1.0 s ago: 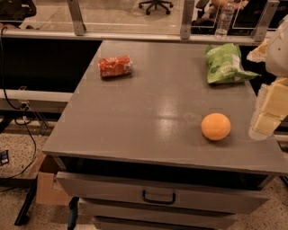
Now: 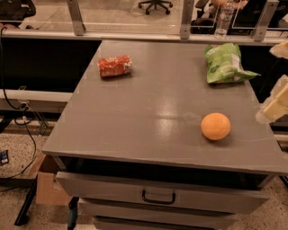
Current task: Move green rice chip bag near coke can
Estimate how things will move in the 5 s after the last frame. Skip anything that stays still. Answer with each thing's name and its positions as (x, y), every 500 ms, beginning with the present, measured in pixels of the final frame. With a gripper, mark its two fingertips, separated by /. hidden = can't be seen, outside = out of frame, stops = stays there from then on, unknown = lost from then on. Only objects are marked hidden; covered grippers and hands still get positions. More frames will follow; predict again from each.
green rice chip bag: (226, 65) (226, 65) (226, 65) (226, 65) (226, 65) (226, 65) (226, 65) (226, 65) (225, 65) (221, 64) (207, 64)
robot gripper: (259, 119)/(271, 51) (262, 98)/(286, 50) (258, 86)/(280, 59) (251, 80)/(271, 64) (247, 81)/(265, 67) (243, 81)/(259, 70) (237, 84)/(250, 74) (231, 85)/(244, 73) (226, 83)/(241, 68) (227, 77)/(231, 71) (212, 76)/(216, 71)

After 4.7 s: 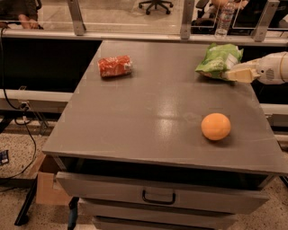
green rice chip bag: (220, 63) (200, 65) (188, 67) (182, 68) (181, 68) (172, 66) (151, 61) (137, 57) (134, 54) (135, 59) (141, 73)
red coke can: (115, 66) (115, 66) (115, 66) (115, 66) (115, 66) (115, 66) (110, 67) (105, 68) (102, 69) (100, 70) (94, 73)
robot gripper: (225, 75)/(229, 71) (205, 76)/(209, 71) (194, 78)/(198, 73) (189, 80)/(193, 74) (188, 77)/(191, 72) (179, 71)/(182, 66) (158, 62)/(161, 57) (144, 56)/(147, 51) (141, 53)/(144, 48) (142, 53)/(145, 46) (144, 55)/(148, 41)

